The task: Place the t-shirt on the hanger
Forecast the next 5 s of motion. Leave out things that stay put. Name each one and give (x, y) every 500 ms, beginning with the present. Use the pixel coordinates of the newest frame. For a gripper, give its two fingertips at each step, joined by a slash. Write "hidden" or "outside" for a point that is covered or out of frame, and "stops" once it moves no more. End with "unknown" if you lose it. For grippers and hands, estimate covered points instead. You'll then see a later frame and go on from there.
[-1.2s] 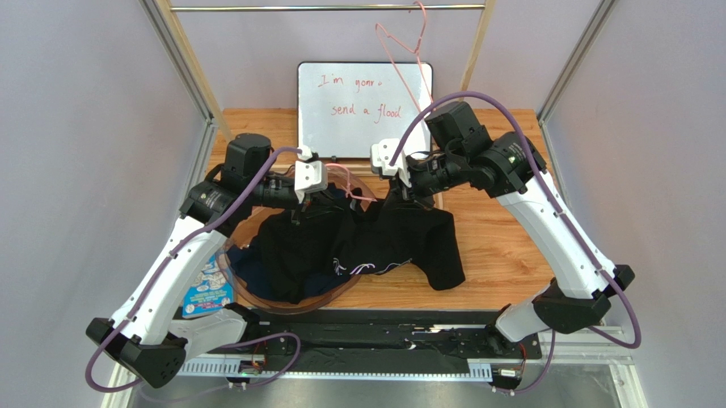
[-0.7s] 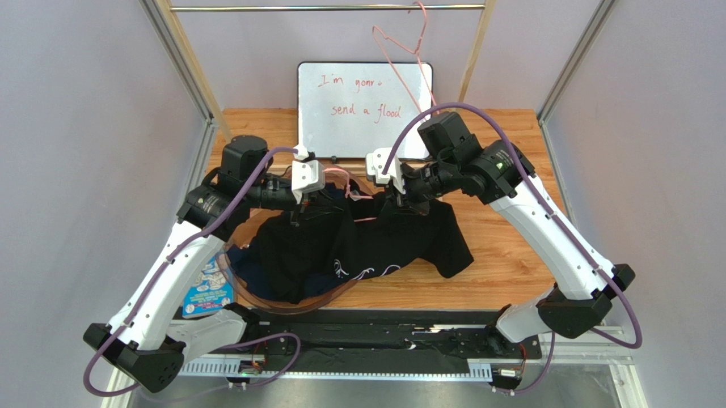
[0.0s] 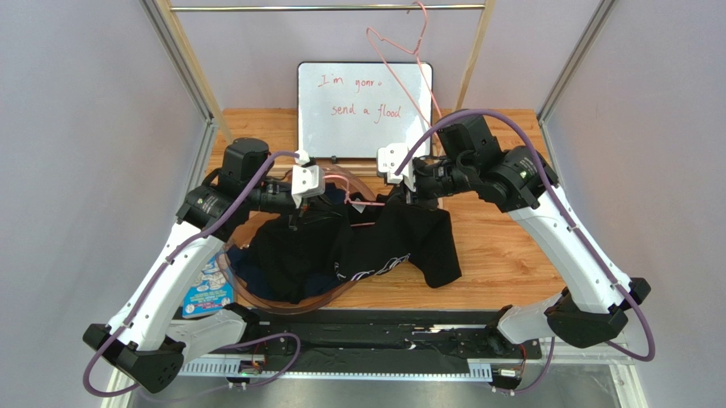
black printed t-shirt: (352, 244) (353, 244) (353, 241) (354, 235) (364, 213) (382, 180) (394, 162) (399, 156) (400, 145) (388, 126) (370, 131)
pink wire hanger: (355, 211) (355, 211) (356, 203) (355, 189) (361, 153) (382, 98) (392, 78) (390, 72) (382, 65) (365, 62) (347, 73)
robot's left gripper: (343, 214)/(343, 214) (343, 214)/(343, 214) (342, 212)/(342, 213) (301, 193)/(304, 204) (274, 142)/(294, 171) (281, 166)/(304, 192) (331, 188)/(341, 215) (372, 213)/(378, 242) (361, 185)/(361, 185) (314, 93)/(314, 93) (312, 101)/(312, 101)
robot's right gripper: (390, 201)/(390, 198) (388, 212)/(388, 205) (387, 206)/(387, 206) (397, 186)/(397, 186) (405, 144)/(405, 143) (427, 102)/(427, 102) (439, 83)/(439, 82) (432, 77)/(433, 77) (427, 78)/(428, 78) (395, 75)/(395, 75) (371, 87)/(371, 87)

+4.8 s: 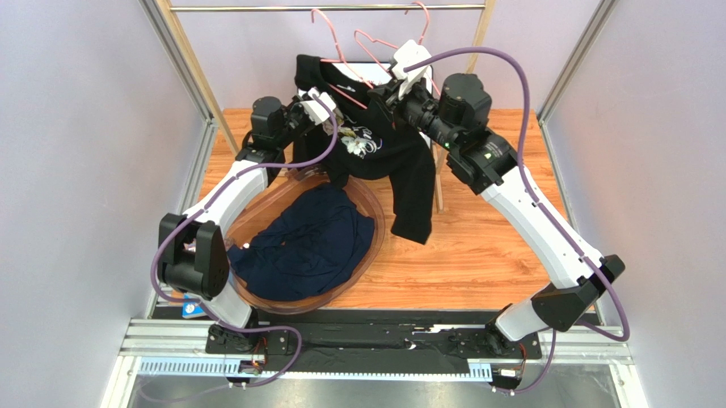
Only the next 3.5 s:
black printed t-shirt: (372, 136) (367, 123) (356, 111) (348, 111) (342, 110) (339, 114) (332, 121) (320, 124)
pink wire hanger: (348, 79) (345, 64) (340, 48) (330, 48) (328, 51) (326, 58) (317, 71) (306, 76)
robot's left gripper: (314, 103)/(314, 103) (311, 93)/(311, 93) (303, 65)/(303, 65) (305, 67)/(305, 67) (300, 65)/(300, 65) (290, 86)/(290, 86) (277, 116)/(300, 134) (275, 150)/(299, 171)
robot's right gripper: (373, 89)/(373, 89) (371, 81)/(371, 81) (370, 67)/(370, 66) (362, 66)/(362, 66) (360, 60)/(360, 59) (355, 66)/(355, 66) (350, 77)/(351, 75) (354, 98)/(384, 63)

